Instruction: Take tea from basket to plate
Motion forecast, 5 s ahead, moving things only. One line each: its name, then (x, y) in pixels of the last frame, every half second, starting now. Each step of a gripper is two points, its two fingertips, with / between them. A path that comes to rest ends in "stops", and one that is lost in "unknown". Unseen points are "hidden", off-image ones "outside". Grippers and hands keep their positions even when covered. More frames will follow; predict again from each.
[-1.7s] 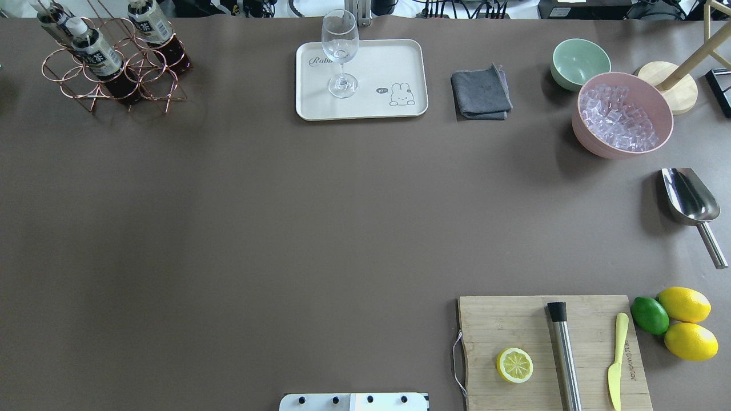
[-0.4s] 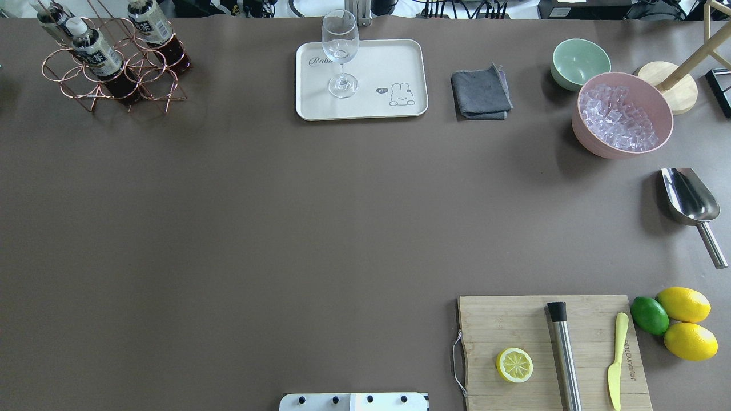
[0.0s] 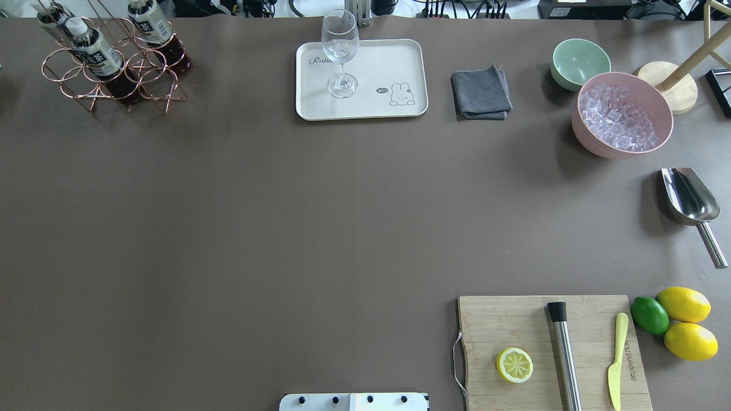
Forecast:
copper wire basket: (114, 65) (114, 65) (113, 64) (113, 62) (112, 61) (98, 66) (111, 94) (147, 136) (257, 188) (295, 225) (341, 243)
tea bottle with white cap: (158, 33) (158, 33) (157, 31) (155, 29) (154, 26) (150, 27) (162, 46) (205, 96) (305, 144) (344, 184) (387, 201)
tea bottle with white cap: (105, 62) (105, 62) (105, 61) (105, 59) (105, 58) (87, 63) (98, 95) (145, 143) (251, 198) (294, 237) (340, 258)
tea bottle with white cap: (69, 35) (69, 35) (67, 35) (66, 35) (64, 35) (43, 35) (42, 58) (86, 100) (200, 155) (241, 193) (284, 217)
robot's left gripper: outside outside outside outside outside outside outside (63, 21)/(66, 36) (183, 93)/(185, 107) (273, 144)/(276, 158) (321, 176)/(324, 190)
robot's right gripper: outside outside outside outside outside outside outside outside outside outside (689, 134)/(725, 128)

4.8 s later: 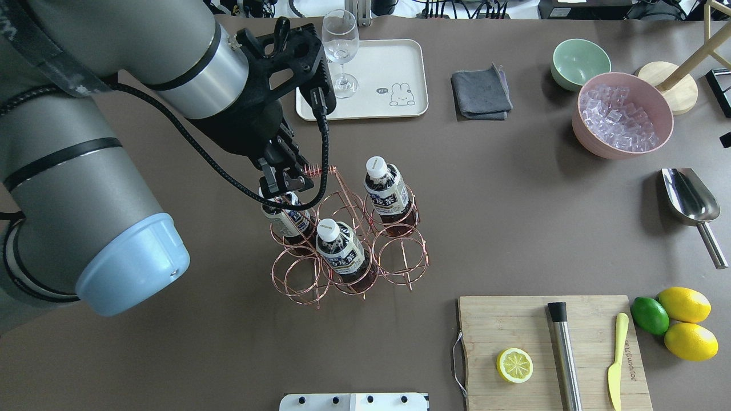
copper wire basket: (347, 242) (331, 245) (341, 251) (350, 255) stops
tea bottle with white cap: (391, 198) (380, 206) (388, 209) (394, 212) (395, 213) (395, 214) (395, 215) (395, 215) (395, 215) (397, 207) (401, 188)
tea bottle with white cap: (345, 256) (332, 262) (342, 267) (350, 270) stops
tea bottle with white cap: (290, 218) (275, 216) (285, 222) (293, 227) (294, 228) stops
robot's left gripper: (310, 169)/(314, 182) (338, 186)/(342, 200) (350, 196)/(354, 209) stops
robot's right gripper: (712, 137)/outside (642, 131)/(680, 132) (548, 122)/(589, 133) (485, 110)/(529, 128) (412, 131)/(456, 152) (386, 159)/(427, 178) (379, 176)/(417, 192) (376, 188)/(411, 202) (378, 192)/(406, 204) (387, 189)/(405, 197) (396, 160)/(415, 169)

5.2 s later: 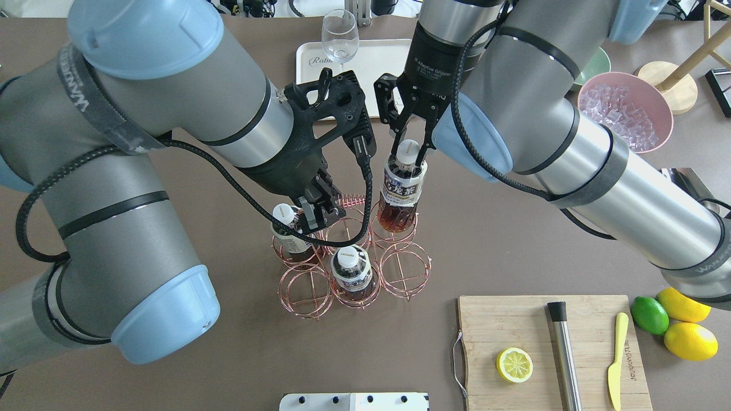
copper wire basket: (353, 257) (351, 247) (325, 212) (298, 174) (278, 146) (122, 97) (81, 69) (70, 49) (83, 49) (99, 46) (102, 46)
tea bottle with white cap: (401, 188) (419, 62) (420, 50) (419, 45) (418, 42) (400, 47) (398, 51) stops
tea bottle with white cap: (353, 272) (351, 260) (324, 224) (295, 186) (273, 158) (109, 101) (59, 76) (49, 50) (69, 48) (86, 44) (89, 43)
tea bottle with white cap: (292, 233) (290, 225) (262, 191) (232, 155) (210, 128) (53, 73) (13, 51) (7, 30) (31, 24) (51, 18) (53, 17)
robot's left gripper: (347, 199)/(351, 213) (345, 194)/(349, 207) (329, 169)/(333, 183) (291, 122)/(296, 136) (170, 45)/(175, 59) outside/(26, 8) outside outside outside outside outside
robot's right gripper: (397, 132)/(417, 140) (406, 35)/(426, 41) (419, 9)/(436, 14) (411, 16)/(427, 19) (402, 21)/(418, 22) (388, 25)/(404, 25) (384, 30)/(400, 29) (381, 33)/(402, 32) (379, 24)/(408, 23) (419, 37)/(452, 34) (534, 88)/(573, 82)

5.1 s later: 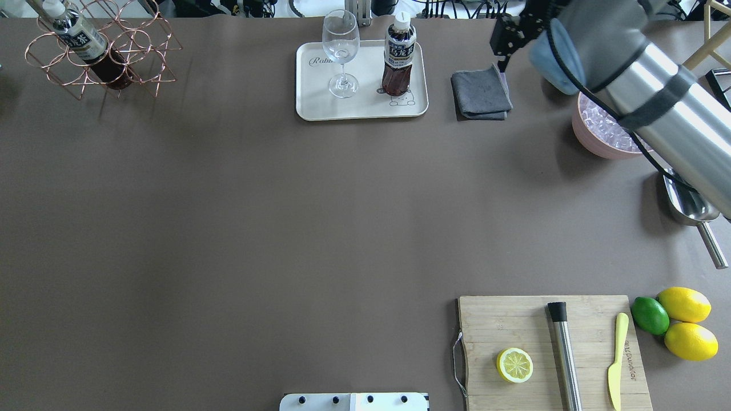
copper wire basket: (102, 46) (116, 52) (112, 57) (117, 55) (119, 62) stops
tea bottle with white cap: (89, 43) (101, 52) (99, 56) (101, 54) (108, 66) stops
tea bottle with white cap: (54, 17) (71, 21) (69, 25) (72, 23) (76, 31) stops
robot's left gripper: outside outside outside outside outside outside outside outside outside/(4, 5) outside outside
robot's right gripper: (554, 98)/(593, 91) (675, 132)/(720, 124) outside outside outside outside outside outside outside stops

